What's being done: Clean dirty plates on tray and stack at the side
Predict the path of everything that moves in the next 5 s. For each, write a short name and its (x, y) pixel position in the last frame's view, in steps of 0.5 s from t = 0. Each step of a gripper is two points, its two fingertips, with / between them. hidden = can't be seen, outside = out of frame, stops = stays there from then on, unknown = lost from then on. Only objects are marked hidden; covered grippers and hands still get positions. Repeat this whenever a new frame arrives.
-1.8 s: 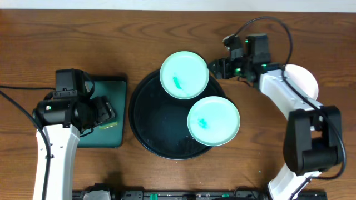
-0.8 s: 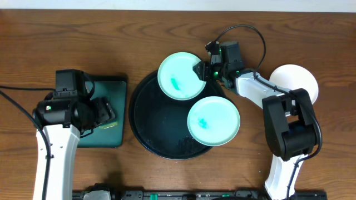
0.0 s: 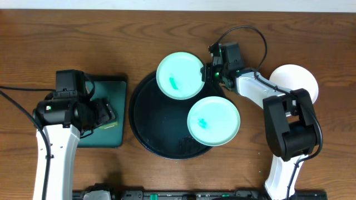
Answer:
mint green plate: (180, 76) (174, 91) (173, 93) (170, 96) stops
robot's left gripper: (87, 125)/(109, 113) (87, 125)/(109, 113) (87, 125)/(109, 113) (89, 123)/(107, 113) (92, 112)/(104, 106) (100, 116)/(110, 110) (101, 112)/(110, 106) (105, 109)/(106, 109) (106, 109)/(107, 109) (94, 96)/(95, 96) (83, 85)/(84, 85)
robot's right gripper: (201, 71)/(201, 71) (196, 84)/(196, 84) (194, 87)/(194, 87) (190, 89)/(190, 89) (189, 89)/(189, 89) (189, 90)/(189, 90) stops

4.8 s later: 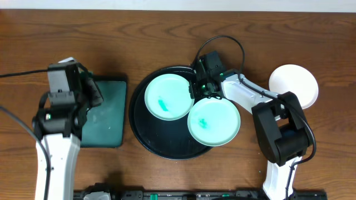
green and yellow sponge: hidden hidden hidden (83, 72) (83, 72) (109, 118) (118, 117) (136, 114) (154, 110) (172, 107) (179, 106)
robot's left gripper: (85, 89)/(86, 88) (80, 85)/(82, 85) (79, 85)/(81, 85) (79, 85)/(81, 85) (81, 85)/(83, 85) (100, 103)/(101, 102) (111, 109)/(112, 108) (143, 94)/(144, 93) (156, 96)/(157, 96) (175, 99)/(176, 98) (182, 97)/(183, 97)

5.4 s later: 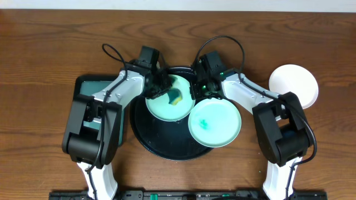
mint green plate: (170, 98) (165, 104) (169, 112) (170, 114) (170, 114) (168, 111) (167, 109) (167, 109) (167, 109) (168, 109) (172, 106)
mint green plate: (215, 123) (212, 124) (220, 116) (222, 114) (222, 114) (222, 114) (222, 114) (222, 114) (222, 114) (222, 115) (222, 118)
round black tray: (179, 113) (175, 118) (183, 123) stops
green and yellow sponge: (174, 96) (154, 107) (161, 124) (174, 126) (178, 122) (156, 116) (137, 113) (121, 115) (107, 117) stops
robot's left gripper: (166, 90)/(167, 89) (144, 103)/(145, 102) (156, 120)/(158, 120) (177, 119)/(178, 119) (182, 113)/(183, 112) (149, 102)/(150, 102) (124, 100)/(126, 99) (101, 104)/(102, 104) (95, 111)/(112, 104) (84, 105)/(106, 94) (86, 111)/(107, 97)
robot's right gripper: (191, 93)/(191, 93) (186, 97)/(186, 97) (186, 98)/(186, 98) (186, 99)/(186, 99) (186, 99)/(186, 99) (187, 99)/(187, 99) (187, 99)/(187, 99) (187, 99)/(187, 99) (187, 99)/(187, 99) (186, 99)/(186, 99) (198, 98)/(198, 98)

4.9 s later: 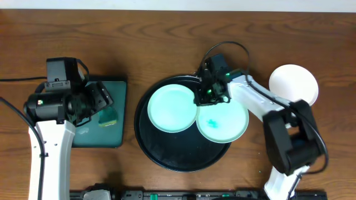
mint green plate: (172, 108) (170, 97) (167, 85) (181, 86) (182, 115) (183, 116) (185, 99) (187, 82) (175, 74) (179, 69) (178, 74)
robot's right gripper: (195, 101)/(195, 101) (203, 109)/(203, 109) (189, 86)/(189, 86) (207, 81)/(207, 81) (220, 115)/(220, 115) (189, 91)/(189, 91) (197, 73)/(197, 73) (205, 67)/(205, 67) (186, 61)/(186, 61) (184, 57)/(184, 57) (181, 61)/(181, 61)

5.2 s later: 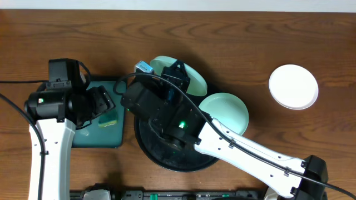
mint green plate: (178, 76) (174, 82) (175, 83) (196, 78) (262, 62) (306, 76) (298, 85) (293, 86) stops
robot's right gripper: (180, 63)/(180, 63) (181, 67)/(181, 67) (186, 70)/(186, 70) (210, 65)/(210, 65) (294, 62)/(294, 62) (336, 95)/(336, 95) (323, 92)/(328, 98) (310, 86)/(312, 88) (245, 90)/(254, 94) (241, 110)/(251, 114) (239, 116)/(249, 119)

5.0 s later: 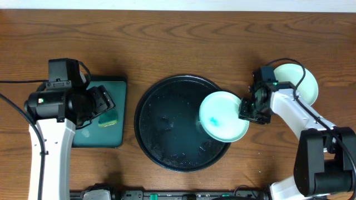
mint green plate: (224, 117) (222, 117) (211, 120) (207, 115) (195, 109) (185, 112) (184, 114) stops
robot's left gripper: (87, 115)/(109, 102) (87, 114)/(109, 101) (87, 114)/(109, 101) (87, 114)/(109, 101) (86, 114)/(104, 103) (89, 109)/(105, 101) (101, 112)/(113, 107) (104, 110)/(108, 108) (99, 113)/(114, 106) (93, 110)/(106, 102) (100, 109)/(111, 102)
robot's right gripper: (239, 116)/(249, 119) (234, 110)/(244, 112) (229, 112)/(230, 112) (229, 114)/(229, 114) (222, 101)/(222, 101) (205, 108)/(205, 108) stops

